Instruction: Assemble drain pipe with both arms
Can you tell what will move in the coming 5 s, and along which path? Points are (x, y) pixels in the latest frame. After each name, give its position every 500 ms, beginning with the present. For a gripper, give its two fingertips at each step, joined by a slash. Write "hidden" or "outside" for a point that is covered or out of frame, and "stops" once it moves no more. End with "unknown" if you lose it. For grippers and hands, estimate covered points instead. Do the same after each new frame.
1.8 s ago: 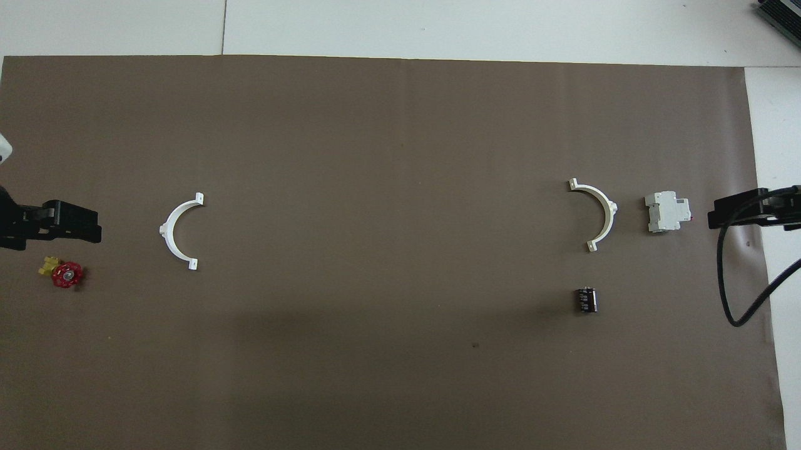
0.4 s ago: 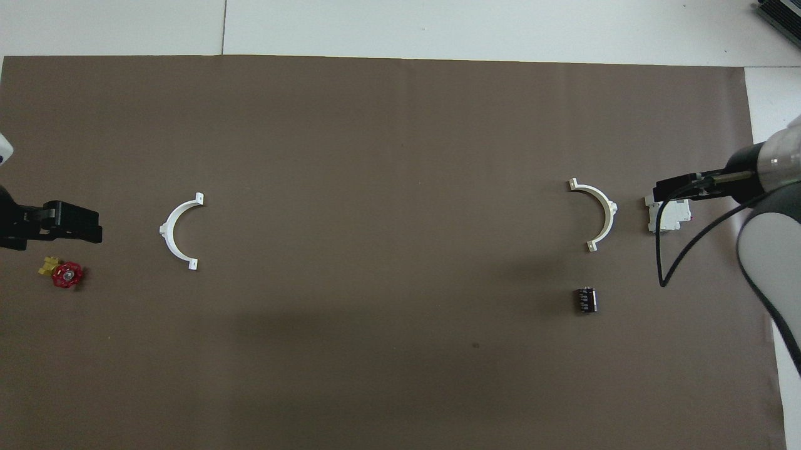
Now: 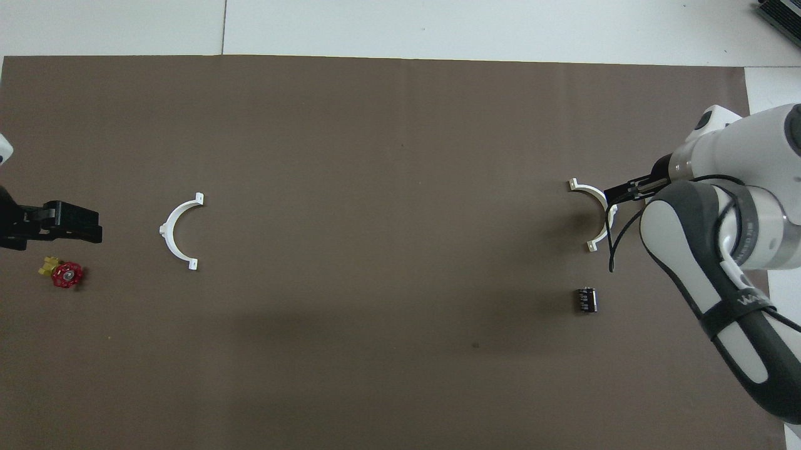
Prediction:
white half-ring pipe clamp: (593, 215) (593, 215) (593, 215) (593, 194) (518, 197) (452, 220) (431, 229) (418, 235) (414, 238) stops
robot's left gripper: (90, 233)/(17, 241) (89, 233)/(17, 241) (89, 233)/(16, 241) (88, 233)/(15, 241) (88, 233)/(15, 241) (88, 233)/(15, 241) (88, 234)/(15, 242) (83, 221)/(15, 231) (112, 212)/(54, 224) (120, 209)/(65, 222) (121, 208)/(67, 221)
robot's right gripper: (642, 187)/(601, 200) (628, 195)/(591, 211) (617, 201)/(600, 208) (615, 186)/(606, 188) (546, 188)/(536, 188) (466, 218)/(456, 218) (436, 229)/(426, 230) (434, 230)/(425, 230) (430, 234)/(421, 234) (430, 234)/(421, 234) (437, 234)/(418, 235)

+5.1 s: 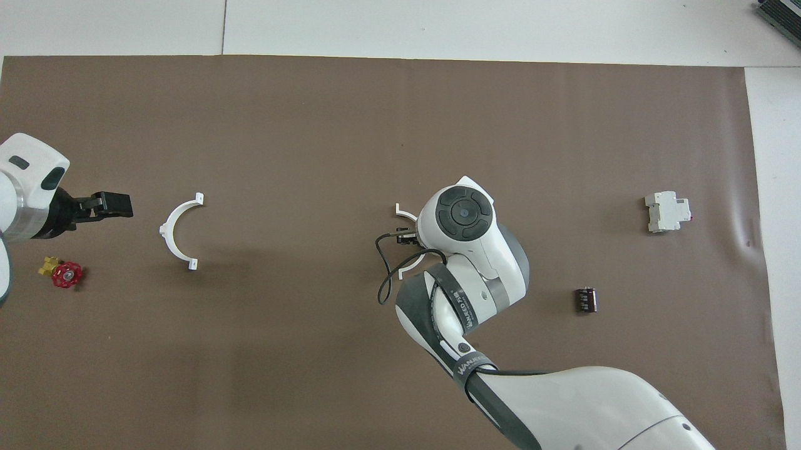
white half-ring pipe clamp: (182, 231) (182, 231) (182, 231) (182, 231) (182, 231) (183, 230) (189, 229) (249, 210) (315, 220) (362, 228) (373, 235)
robot's left gripper: (123, 207)/(69, 220) (141, 211)/(92, 225) (162, 230)/(118, 248) (185, 230)/(145, 251) (187, 231)/(149, 251) (178, 237)/(164, 244) (180, 235)/(177, 237) (253, 218)/(250, 220) (325, 242)/(322, 244) (357, 240)/(354, 242) (368, 248)/(365, 250)
robot's right gripper: (441, 234)/(415, 235) (505, 197)/(458, 192) (602, 187)/(552, 179) (688, 214)/(636, 204) (750, 219)/(692, 214) (786, 214)/(717, 211) (752, 223)/(681, 224) (769, 225)/(699, 222) stops

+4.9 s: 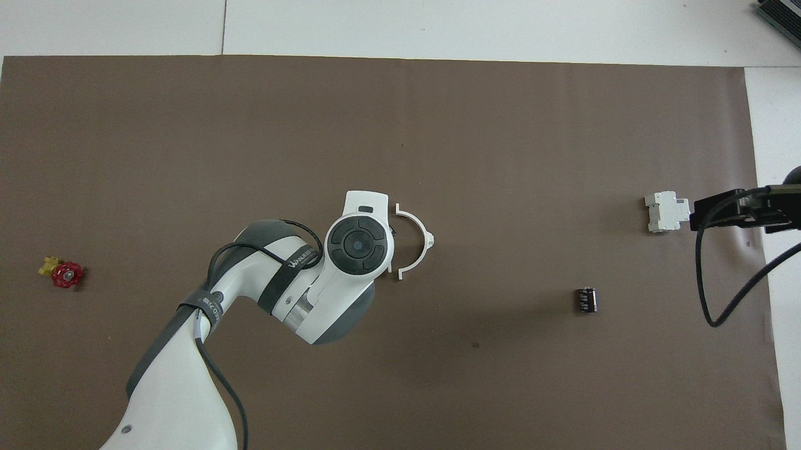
robot's left gripper: (364, 245)/(362, 247) (373, 253)/(370, 256) (374, 253)/(372, 255) (375, 252)/(372, 254) (376, 252)/(374, 254) (384, 246)/(360, 265) (384, 244)/(349, 270) (285, 223)/(234, 240) (120, 237)/(54, 241) (73, 261)/(4, 259) (92, 251)/(27, 250)

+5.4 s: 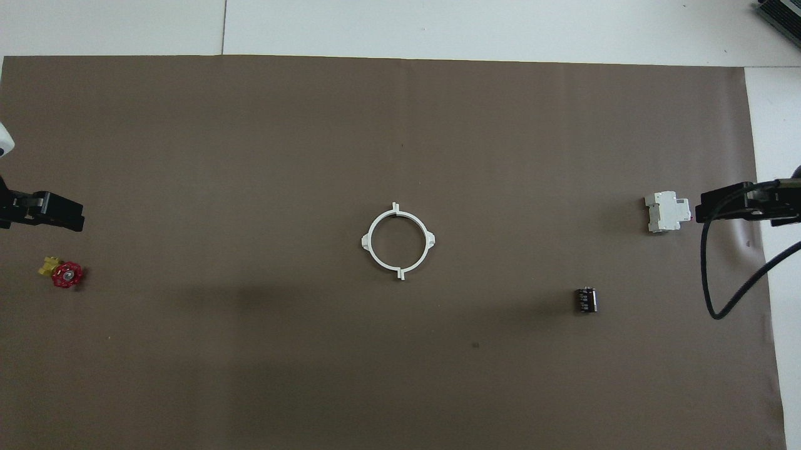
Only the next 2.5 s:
robot's left gripper: (72, 223)/(2, 221) (64, 208)/outside (75, 203)/(6, 201) (84, 202)/(14, 200) (98, 199)/(28, 201) (98, 199)/(27, 201)

